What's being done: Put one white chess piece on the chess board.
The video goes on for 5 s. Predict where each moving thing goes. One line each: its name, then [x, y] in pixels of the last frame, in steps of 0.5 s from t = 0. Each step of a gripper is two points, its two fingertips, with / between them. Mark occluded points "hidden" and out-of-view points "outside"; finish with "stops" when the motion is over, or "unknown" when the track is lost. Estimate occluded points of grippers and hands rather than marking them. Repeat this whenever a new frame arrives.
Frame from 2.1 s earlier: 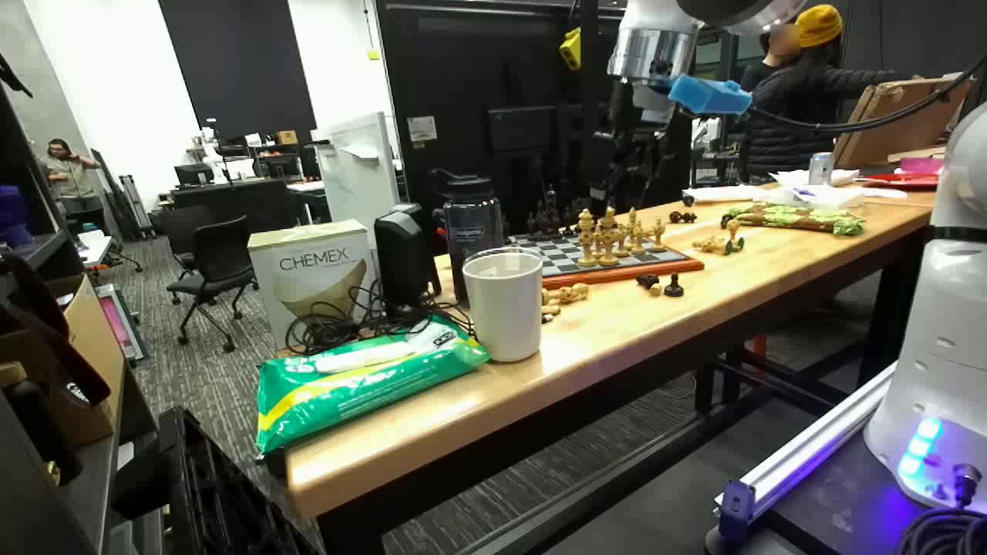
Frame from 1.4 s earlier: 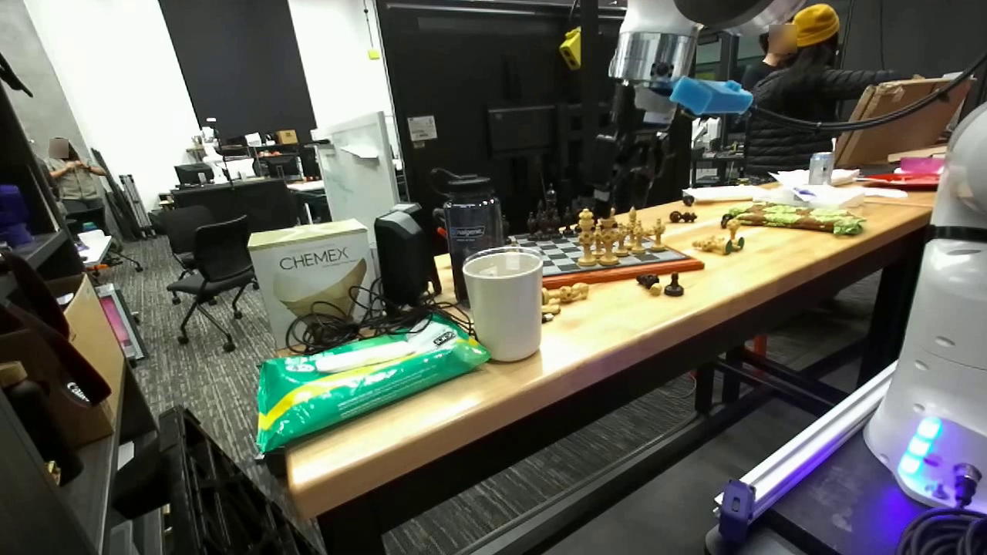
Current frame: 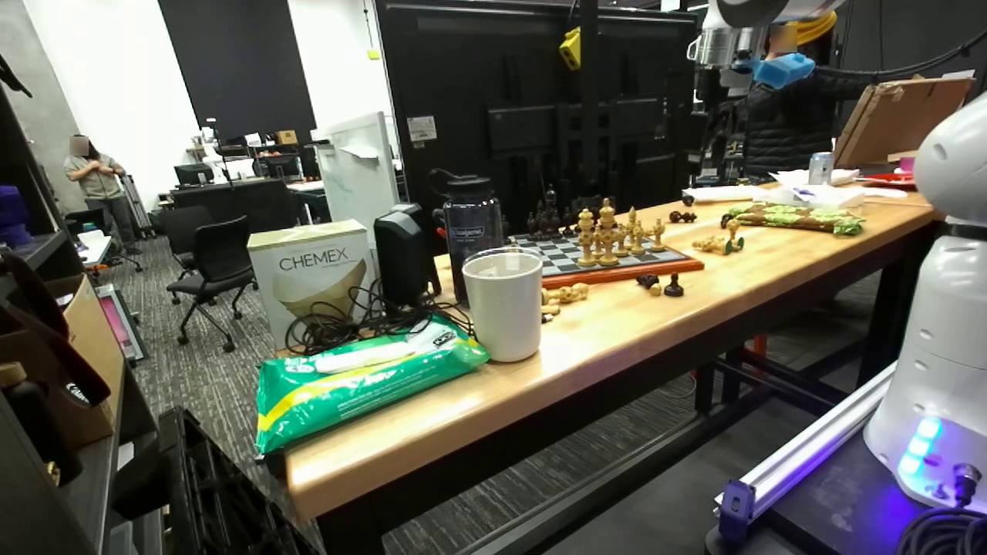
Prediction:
gripper: [714, 165]/[694, 177] [714, 170]/[694, 183] [715, 199]/[697, 210] [710, 214]/[692, 224] [709, 224]/[691, 232] [711, 233]/[694, 240] [710, 234]/[693, 241] [706, 241]/[688, 249] [707, 249]/[690, 256] [699, 249]/[688, 254] [692, 249]/[689, 250]

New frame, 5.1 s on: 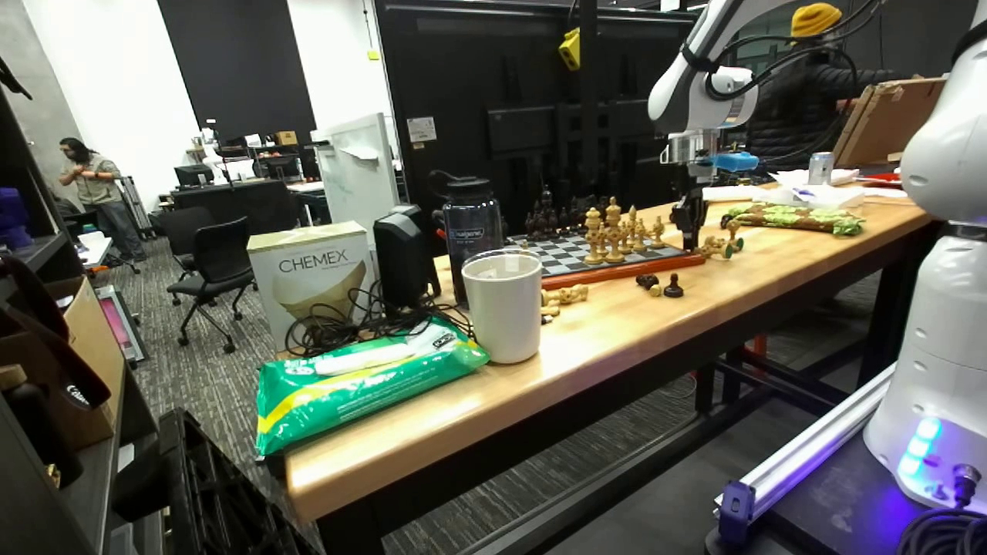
tall white chess piece: [709, 248] [710, 248] [713, 244] [708, 223] [699, 207] [693, 198] [691, 200] [672, 195] [657, 190] [653, 193] [649, 197]
gripper: [692, 249]/[689, 250] [692, 249]/[689, 250] [693, 241]/[691, 243] [682, 220]/[680, 222] [671, 200]/[669, 202] [669, 188]/[670, 189] [669, 190]/[672, 191] [649, 182]/[654, 182] [633, 177]/[638, 177] [621, 182]/[627, 182] [621, 189]/[627, 188]

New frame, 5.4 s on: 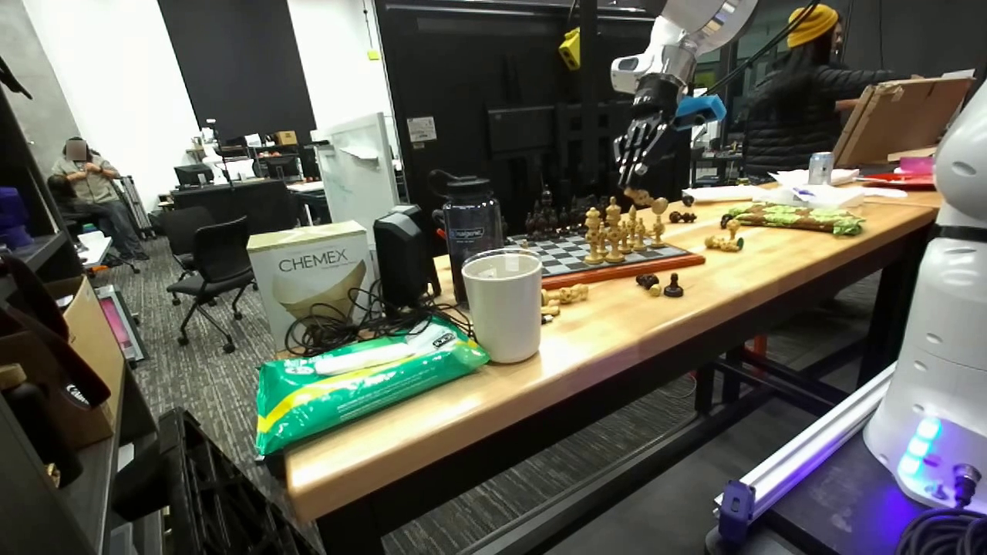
tall white chess piece: [646, 200] [650, 200] [655, 196] [662, 189] [666, 195] [668, 203] [669, 211] [673, 221] [662, 222] [654, 219] [649, 214]
gripper: [624, 191]/[630, 191] [627, 191]/[633, 190] [632, 186]/[638, 185] [643, 175]/[648, 174] [649, 178]/[653, 177] [653, 187]/[658, 187] [655, 192]/[661, 191] [662, 200]/[668, 200] [652, 200]/[658, 200] [644, 199]/[650, 199] [640, 193]/[646, 193]

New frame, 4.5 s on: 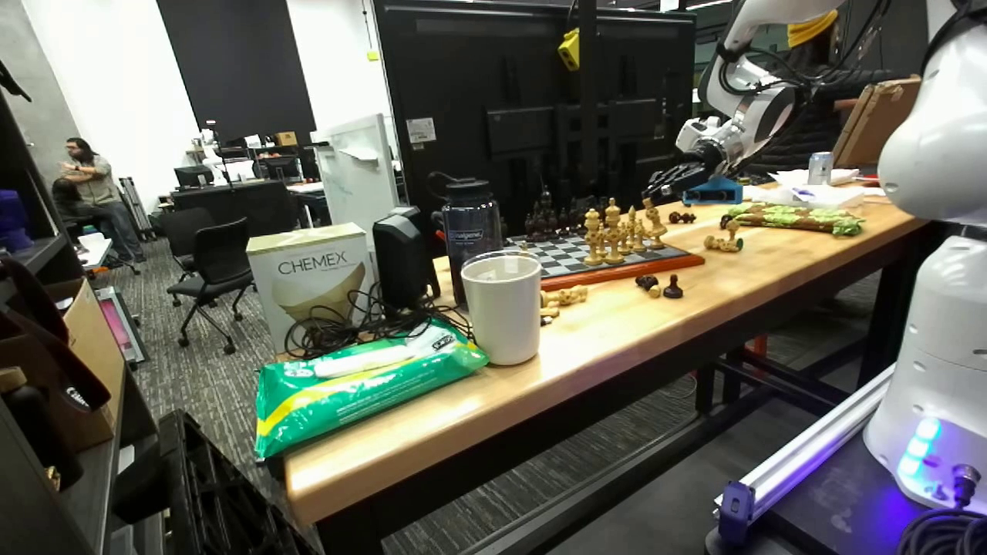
tall white chess piece: [654, 219] [649, 214] [649, 214] [666, 223] [686, 232] [683, 233] stops
gripper: [644, 198]/[650, 199] [640, 193]/[646, 193] [641, 194]/[646, 194] [658, 202]/[664, 202] [677, 211]/[683, 210] [672, 210]/[678, 210] [665, 210]/[671, 209] [663, 210]/[669, 209] [663, 210]/[669, 209] [663, 210]/[669, 209] [657, 210]/[678, 207]

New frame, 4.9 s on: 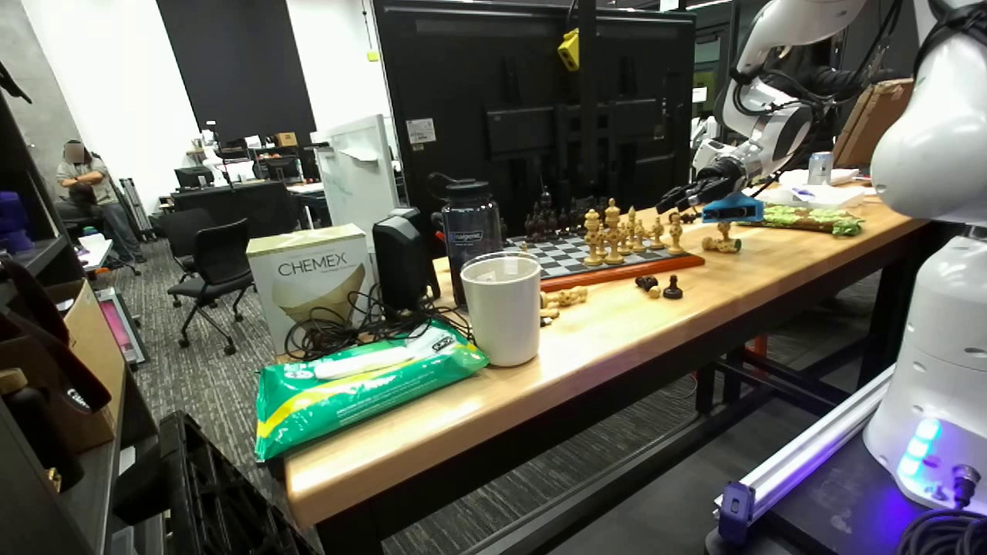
gripper: [658, 210]/[677, 208] [655, 211]/[687, 207] [654, 210]/[684, 209] [656, 217]/[682, 216] [662, 221]/[672, 220] [664, 221]/[670, 221] [661, 222]/[677, 221] [659, 221]/[690, 219] [655, 218]/[686, 216] [640, 197]/[672, 193] [639, 180]/[661, 179]

